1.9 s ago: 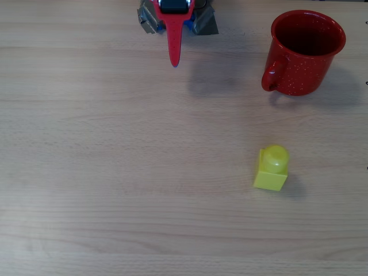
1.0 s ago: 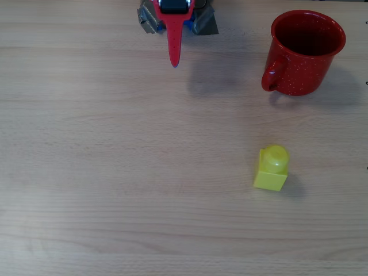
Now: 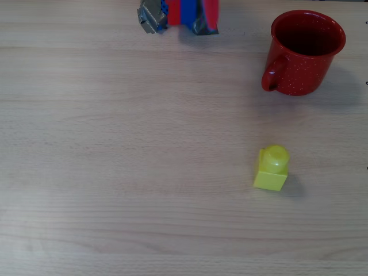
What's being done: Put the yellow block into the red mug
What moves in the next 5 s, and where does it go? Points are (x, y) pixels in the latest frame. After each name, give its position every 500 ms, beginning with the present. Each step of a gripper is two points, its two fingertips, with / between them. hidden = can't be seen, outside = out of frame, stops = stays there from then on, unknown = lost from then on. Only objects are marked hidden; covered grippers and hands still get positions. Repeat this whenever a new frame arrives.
red and blue gripper: (213, 28)/(212, 29) (241, 55)/(240, 55) (267, 89)/(265, 84) (279, 145)/(276, 123) (269, 177)/(271, 138) (264, 192)/(269, 147) (263, 189)/(270, 153) (266, 178)/(271, 155) (266, 179)/(270, 157) (266, 185)/(270, 159) (270, 194)/(272, 159)

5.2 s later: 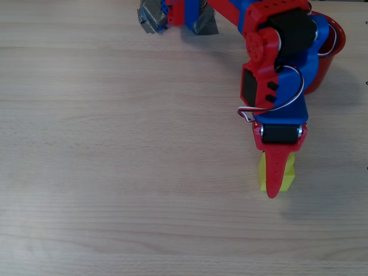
yellow block: (277, 168) (277, 168) (276, 163) (270, 144) (277, 78) (290, 2) hidden hidden (318, 3) (311, 12) (305, 34)
red and blue gripper: (272, 197)/(273, 159) (286, 193)/(283, 155) (280, 181)/(280, 158) (274, 163)/(273, 140) (285, 93)/(280, 75) (301, 10)/(292, 0) outside outside (332, 13)/(308, 1) (324, 21)/(300, 8) (326, 27)/(295, 13)

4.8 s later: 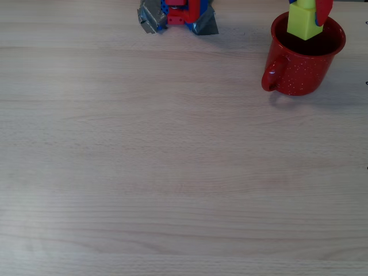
yellow block: (306, 16) (304, 62) hidden hidden (303, 67) stops
red and blue gripper: (320, 25)/(295, 12) (336, 30)/(296, 14) (304, 28)/(285, 22) (258, 32)/(254, 32) (187, 30)/(187, 33) (177, 21)/(178, 26) (179, 31)/(179, 35) (175, 51)/(175, 55) (173, 58)/(174, 60) (173, 61)/(174, 63) (173, 63)/(174, 64)

